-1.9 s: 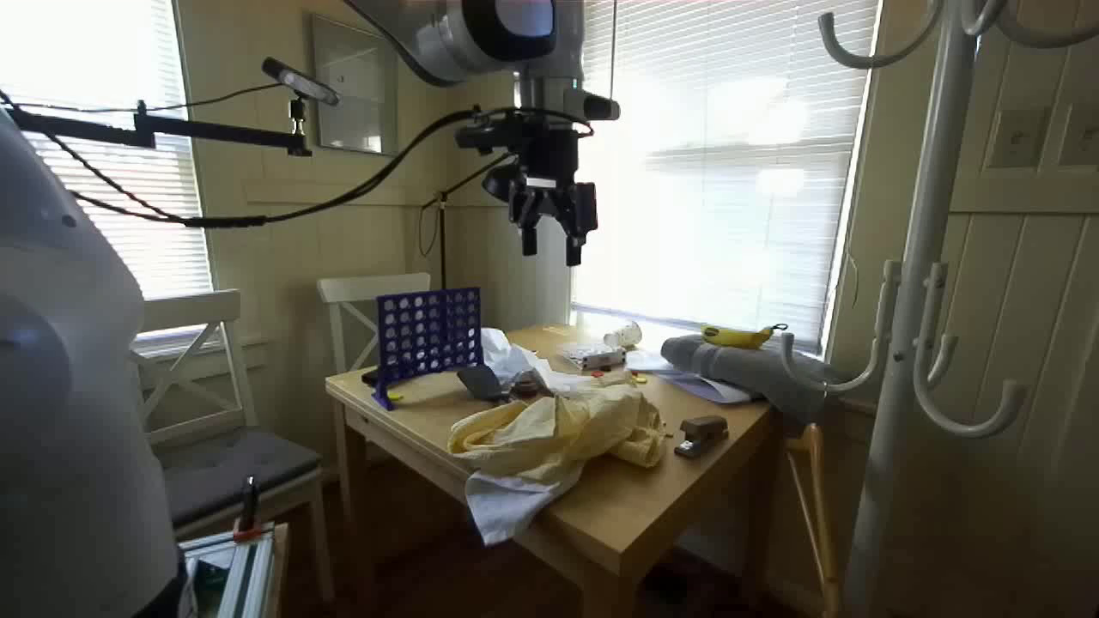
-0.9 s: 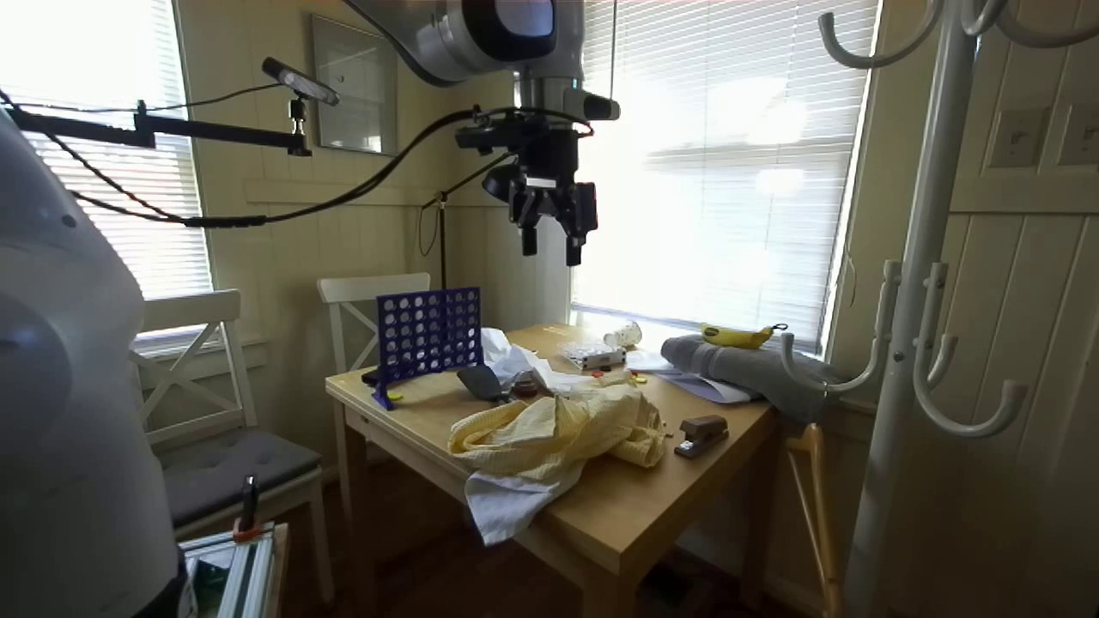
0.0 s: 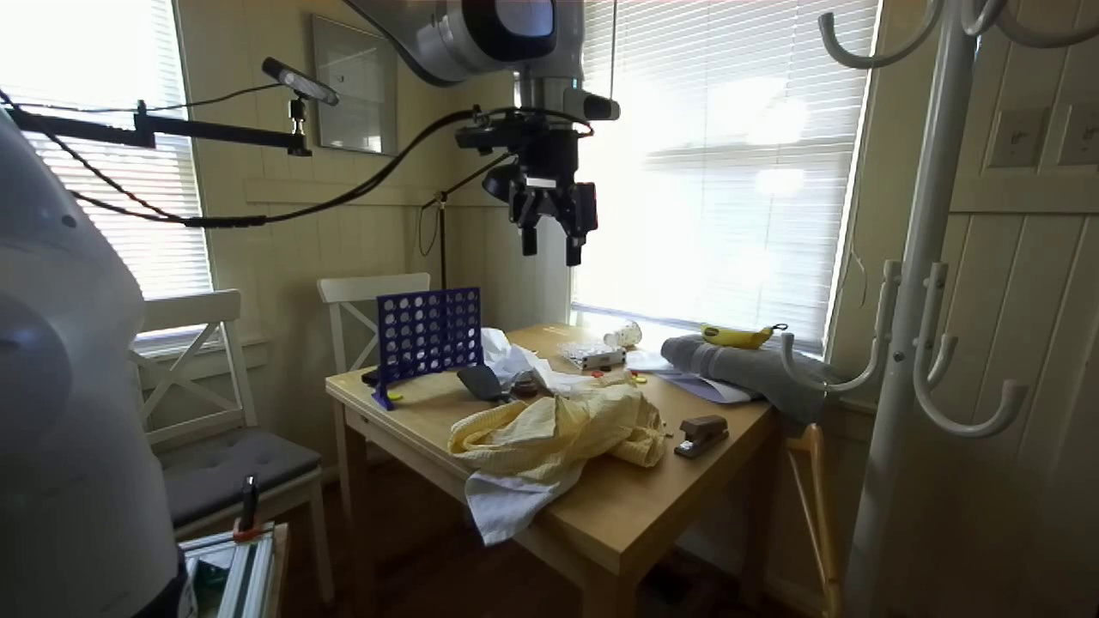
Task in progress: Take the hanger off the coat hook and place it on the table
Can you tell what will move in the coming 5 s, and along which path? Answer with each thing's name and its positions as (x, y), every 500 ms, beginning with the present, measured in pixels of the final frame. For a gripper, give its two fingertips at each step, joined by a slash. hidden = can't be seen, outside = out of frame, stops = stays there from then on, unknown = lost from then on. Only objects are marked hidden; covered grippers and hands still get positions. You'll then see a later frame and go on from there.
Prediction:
gripper: (575, 265)/(535, 256) (575, 265)/(535, 256) (575, 265)/(535, 256) (602, 238)/(550, 235) (637, 202)/(569, 205) (660, 190)/(590, 197) (800, 103)/(705, 135) (897, 61)/(789, 92) (903, 66)/(797, 96) (898, 71)/(793, 98) (944, 59)/(832, 85)

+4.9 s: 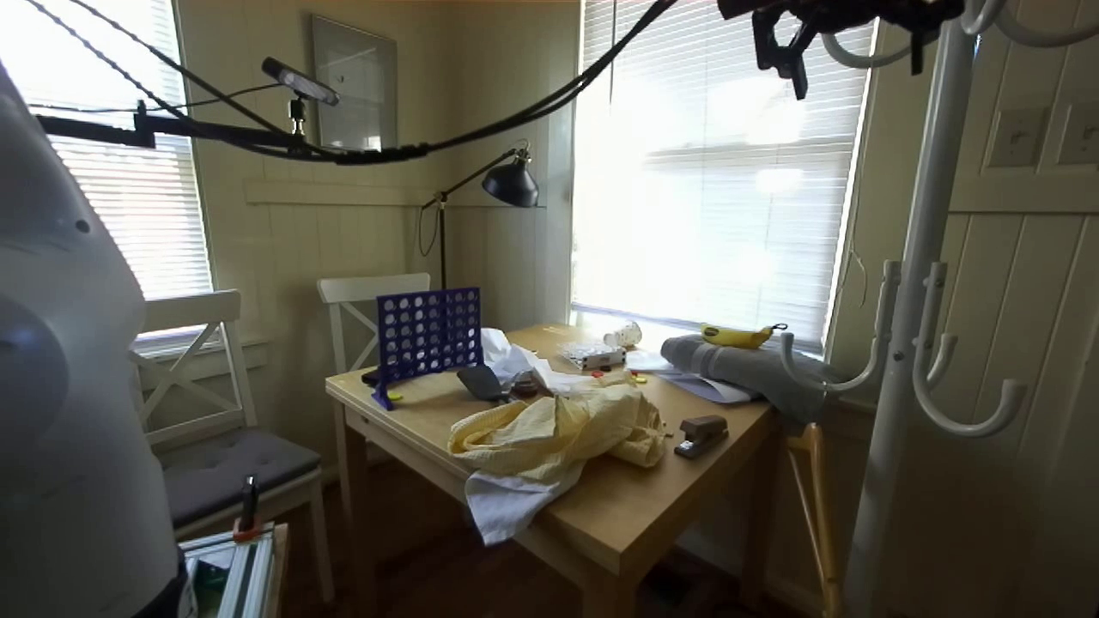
white wire hanger: (848, 237) (848, 237) (848, 237) (848, 237) (848, 237) (848, 237) (847, 236) (845, 235) (856, 192) (846, 171) (791, 200)
gripper: (918, 69)/(811, 95) (971, 70)/(860, 85) (992, 134)/(884, 138) (1073, 16)/(944, 55) (965, 118)/(867, 133) (912, 159)/(832, 169) (879, 175)/(843, 179) (850, 180)/(848, 181) (848, 146)/(846, 147) (847, 87)/(845, 88) (789, 87)/(787, 88)

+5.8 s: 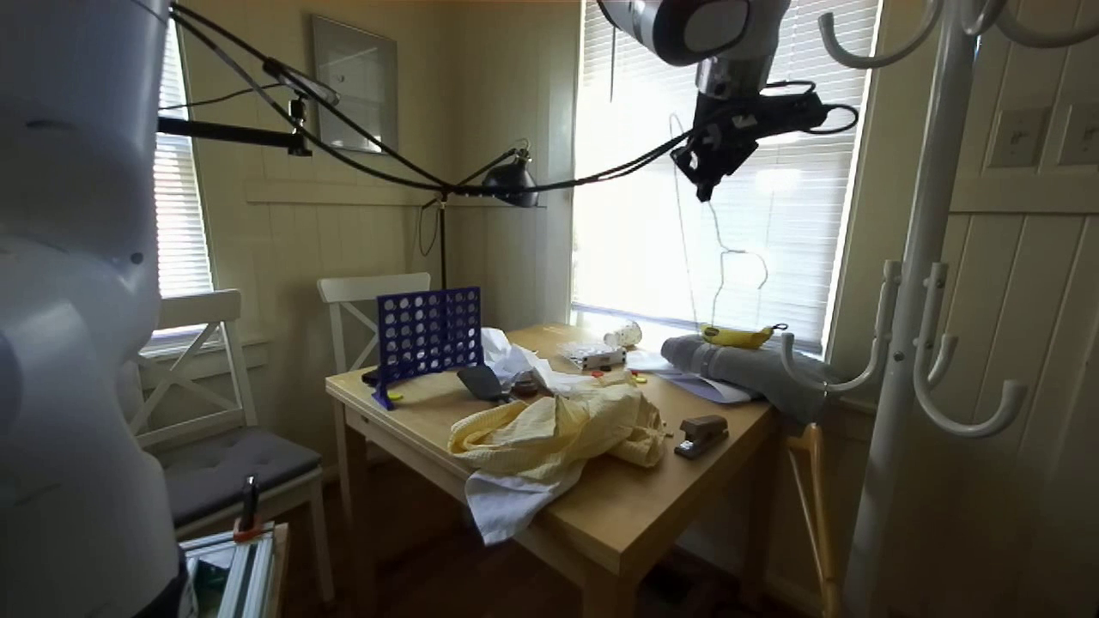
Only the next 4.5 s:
white wire hanger: (704, 245) (690, 274) (677, 303) (657, 323) (641, 336) (634, 333) (628, 330) (622, 328) (617, 329) (613, 329)
gripper: (706, 199)/(704, 200) (674, 257)/(673, 257) (678, 264)/(676, 263) (660, 269)/(659, 269) (631, 300)/(630, 300) (626, 305)/(626, 305) (624, 307)/(623, 307) (612, 294)/(612, 294) (605, 305)/(605, 305) (603, 308)/(603, 308)

